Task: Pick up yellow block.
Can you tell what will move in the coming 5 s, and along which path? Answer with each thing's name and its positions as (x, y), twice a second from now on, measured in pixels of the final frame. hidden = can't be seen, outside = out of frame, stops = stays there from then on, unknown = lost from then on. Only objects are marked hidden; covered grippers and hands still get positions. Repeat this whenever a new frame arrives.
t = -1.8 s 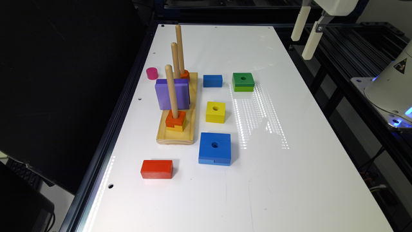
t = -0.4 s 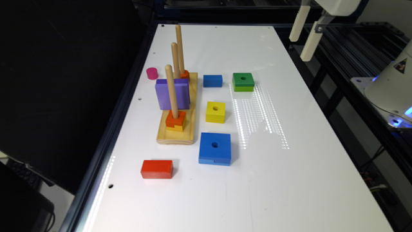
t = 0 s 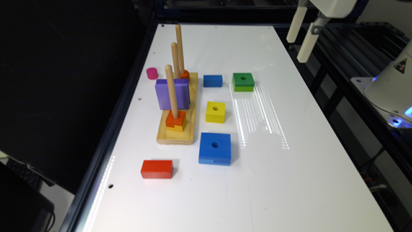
gripper: (295, 47) (288, 45) (278, 44) (269, 45) (263, 46) (249, 46) (238, 46) (224, 53) (224, 64) (224, 67) (223, 73)

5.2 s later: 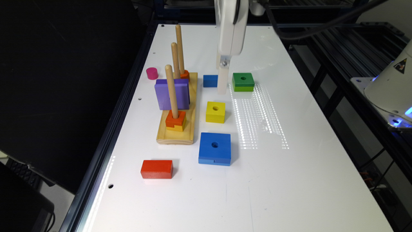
gripper: (223, 74) (220, 86) (221, 85) (224, 93) (223, 96) (219, 98) (218, 105) stops

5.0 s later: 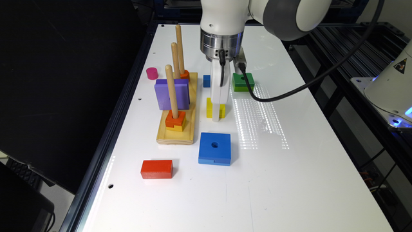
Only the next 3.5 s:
yellow square block: (216, 108) (215, 107) (215, 103) (215, 95) (215, 89) (216, 82) (218, 73) (218, 68)
gripper: (218, 105) (217, 104) (216, 100) (216, 96) (218, 88) (218, 78) (220, 76) (222, 62)

